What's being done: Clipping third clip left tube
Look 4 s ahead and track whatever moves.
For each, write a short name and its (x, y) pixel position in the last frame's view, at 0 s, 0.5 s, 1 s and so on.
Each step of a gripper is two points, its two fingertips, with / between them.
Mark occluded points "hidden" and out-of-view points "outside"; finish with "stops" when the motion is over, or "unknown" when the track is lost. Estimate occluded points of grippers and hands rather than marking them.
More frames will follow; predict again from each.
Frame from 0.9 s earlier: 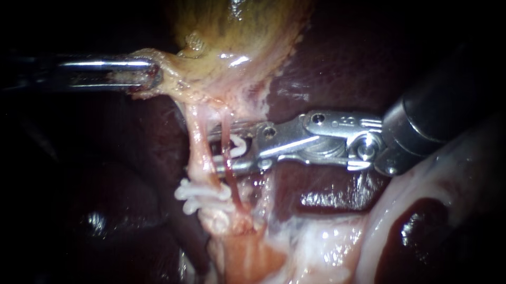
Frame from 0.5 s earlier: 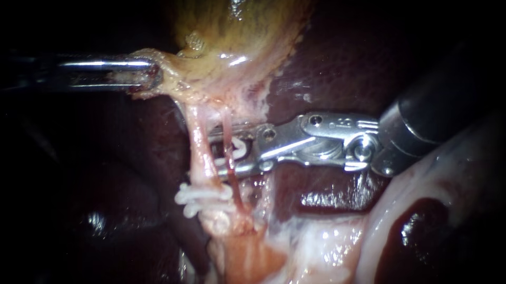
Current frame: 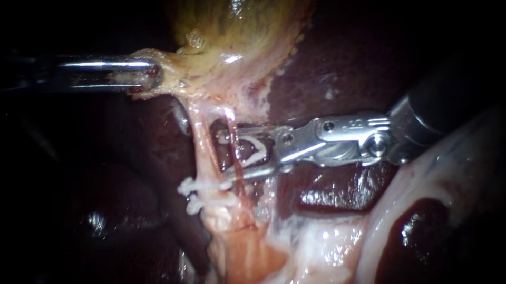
white surgical clip: (241, 154) (251, 161) (261, 168) (244, 165) (202, 160) (191, 148) (193, 137) (199, 131) (198, 127)
right gripper: (212, 136)/(218, 181) (223, 142)/(224, 189) (233, 148)/(230, 196) (219, 148)/(214, 191) (177, 145)/(172, 186) (163, 134)/(155, 173) (164, 121)/(156, 161) (167, 116)/(160, 155) (163, 121)/(161, 137)

